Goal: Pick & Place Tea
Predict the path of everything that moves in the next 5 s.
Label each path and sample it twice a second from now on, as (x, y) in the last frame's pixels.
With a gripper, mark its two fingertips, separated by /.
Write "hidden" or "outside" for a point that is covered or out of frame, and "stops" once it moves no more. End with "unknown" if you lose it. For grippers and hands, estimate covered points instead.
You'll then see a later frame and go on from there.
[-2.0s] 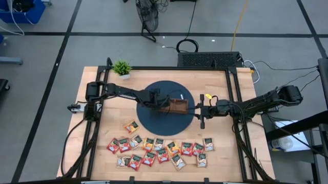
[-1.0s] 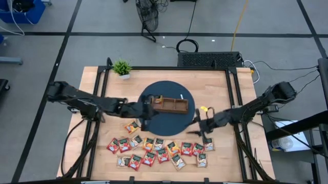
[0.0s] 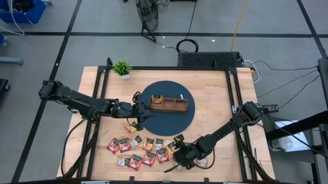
yellow tea bag: (173, 149) (172, 146) (171, 143) (167, 131) (163, 117) (162, 114) (159, 106) (157, 101) (156, 99) (156, 100) (157, 102)
robot's left gripper: (154, 109)/(155, 116) (154, 109)/(155, 116) (154, 109)/(155, 116) (155, 108)/(157, 113) (159, 110)/(161, 114) (160, 111)/(161, 113) (158, 106)/(158, 107) (156, 99)/(156, 99) (157, 101)/(157, 101) (158, 101)/(158, 101) (156, 94)/(156, 97)
robot's right gripper: (177, 156)/(175, 149) (177, 151)/(176, 148) (176, 148)/(176, 148) (170, 121)/(170, 121) (165, 114)/(165, 114) (165, 113)/(165, 113) (162, 129)/(163, 127) (177, 127)/(177, 123) (186, 121)/(186, 117) (185, 117)/(185, 113) (185, 117)/(185, 114)

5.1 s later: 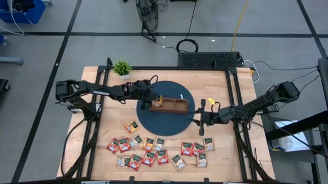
robot's left gripper: (157, 94)/(156, 97) (154, 91)/(154, 94) (154, 102)/(154, 105) (158, 101)/(158, 102) (158, 106)/(158, 106) (158, 107)/(158, 107) (158, 101)/(158, 101) (158, 98)/(158, 98) (158, 97)/(158, 98) (134, 114)/(135, 115) (121, 120)/(122, 126)

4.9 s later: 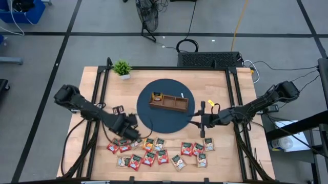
yellow tea bag: (131, 127) (131, 127) (132, 125) (133, 125) (134, 125) (149, 116) (156, 100) (157, 96) (156, 94) (157, 94) (160, 98)
robot's left gripper: (123, 119)/(124, 124) (122, 124)/(122, 130) (129, 123)/(128, 129) (131, 125)/(130, 130) (132, 126)/(132, 127) (149, 115)/(149, 116) (154, 99)/(154, 99) (156, 96)/(156, 96) (152, 94)/(152, 94) (156, 93)/(156, 93) (158, 95)/(159, 96)
robot's right gripper: (186, 121)/(186, 117) (187, 125)/(187, 121) (187, 125)/(187, 121) (187, 125)/(187, 121) (187, 125)/(187, 121) (185, 120)/(185, 116) (172, 100)/(173, 97) (163, 100)/(163, 97) (163, 96)/(163, 94) stops

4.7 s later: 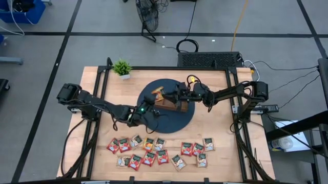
yellow tea bag: (158, 94) (161, 100) (163, 105) (163, 104) (161, 102) (162, 101) (162, 99) (167, 103) (180, 119) stops
robot's left gripper: (157, 93)/(157, 93) (159, 99)/(159, 99) (162, 105)/(162, 106) (161, 104)/(161, 104) (158, 100)/(158, 100) (157, 100)/(157, 100) (159, 100)/(159, 101) (164, 111)/(165, 113) (172, 112)/(172, 116) (178, 115)/(179, 122) (181, 112)/(181, 120)
robot's right gripper: (162, 95)/(162, 95) (164, 97)/(164, 97) (170, 107)/(170, 107) (169, 105)/(169, 105) (165, 105)/(165, 100) (162, 101)/(161, 97) (162, 99)/(162, 99) (171, 99)/(171, 99) (179, 117)/(179, 117) (180, 118)/(180, 118) (180, 120)/(180, 120)

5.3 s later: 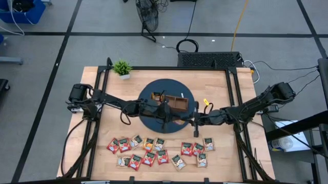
yellow tea bag: (178, 120) (173, 109) (156, 96) (157, 97) (157, 98) (157, 99) (157, 100) (157, 100) hidden hidden hidden
robot's left gripper: (181, 117)/(181, 118) (174, 107)/(174, 107) (155, 92)/(155, 93) (157, 95)/(157, 95) (158, 95)/(158, 95) (157, 94)/(157, 95) (159, 93)/(159, 95) (162, 98)/(162, 98) (159, 99)/(159, 99) stops

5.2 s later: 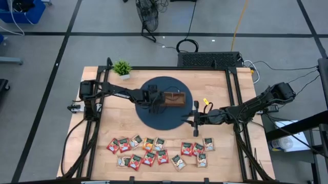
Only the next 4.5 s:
yellow tea bag: (148, 144) (148, 144) (148, 144) (148, 144) (148, 144) (148, 144) (148, 144) (149, 143) (151, 141) (152, 138)
robot's left gripper: (158, 97)/(158, 97) (159, 96)/(159, 96) (162, 101)/(162, 102) (159, 123)/(159, 124) (152, 155)/(151, 157) (147, 145)/(145, 150) (147, 144)/(146, 151) (147, 145)/(146, 151) (148, 144)/(147, 148) (148, 143)/(148, 143)
robot's right gripper: (180, 119)/(180, 117) (180, 119)/(180, 117) (180, 119)/(180, 117) (180, 122)/(180, 119) (180, 121)/(180, 119) (181, 127)/(181, 125) stops

